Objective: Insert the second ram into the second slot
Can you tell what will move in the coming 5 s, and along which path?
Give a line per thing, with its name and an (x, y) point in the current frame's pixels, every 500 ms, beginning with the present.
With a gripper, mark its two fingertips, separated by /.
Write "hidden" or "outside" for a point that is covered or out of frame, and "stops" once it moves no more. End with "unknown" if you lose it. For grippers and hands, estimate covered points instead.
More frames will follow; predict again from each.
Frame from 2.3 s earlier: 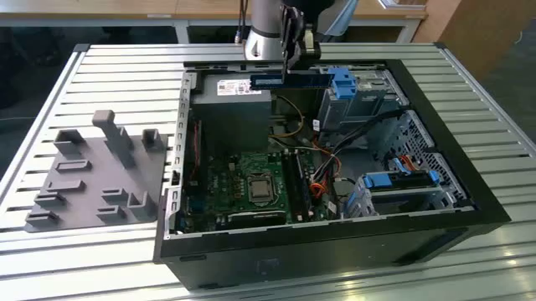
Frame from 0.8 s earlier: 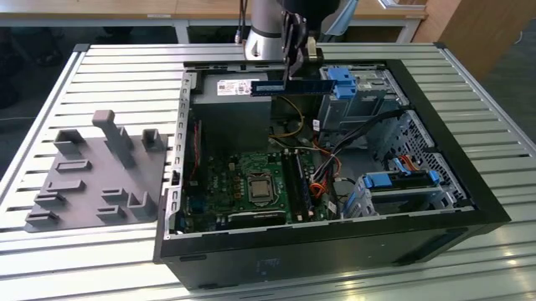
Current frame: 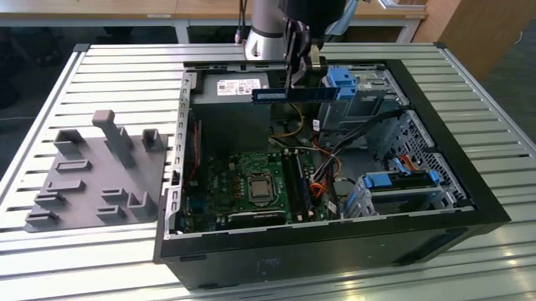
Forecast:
blue RAM stick: (295, 95) (295, 96) (296, 98) (296, 99) (296, 100) (296, 101) (296, 102) (296, 103) stops

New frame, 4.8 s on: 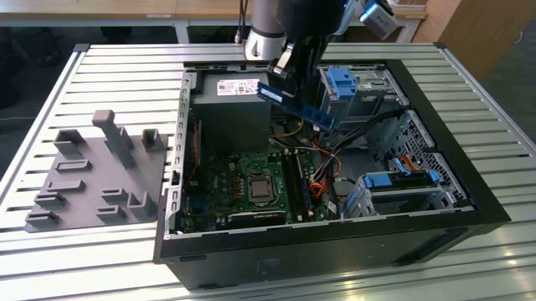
blue RAM stick: (295, 106) (295, 107) (295, 108) (295, 109) (294, 110) (294, 112) (293, 113) (292, 114) (292, 114) (291, 116) (291, 119)

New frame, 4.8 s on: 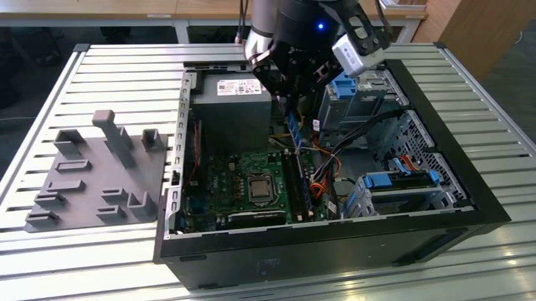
blue RAM stick: (291, 117) (291, 122) (291, 127) (291, 132) (291, 137) (291, 143) (291, 148) (292, 152) (292, 154) (293, 157) (293, 160)
gripper: (289, 121)/(287, 121) (290, 124)/(287, 124) (291, 128)/(288, 128) (291, 132)/(288, 132) (291, 136)/(289, 136) (291, 141)/(289, 141) (291, 146)/(289, 146) (291, 150)/(289, 150) (291, 153)/(289, 153) stops

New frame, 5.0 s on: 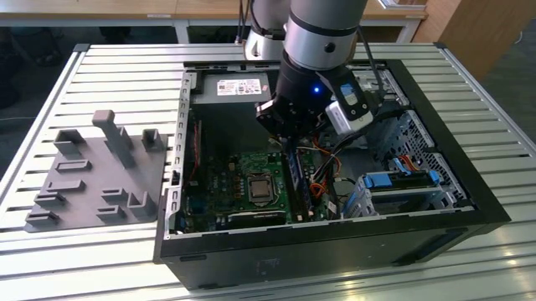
blue RAM stick: (293, 160) (294, 164) (295, 168) (295, 171) (295, 172) (296, 174) (298, 178) (298, 180) (298, 181) stops
gripper: (292, 157)/(289, 157) (292, 162)/(290, 162) (295, 164)/(292, 164) (294, 167)/(292, 167) (294, 167)/(292, 168) (295, 172)/(293, 172) (298, 174)/(295, 174) (298, 177)/(295, 177) stops

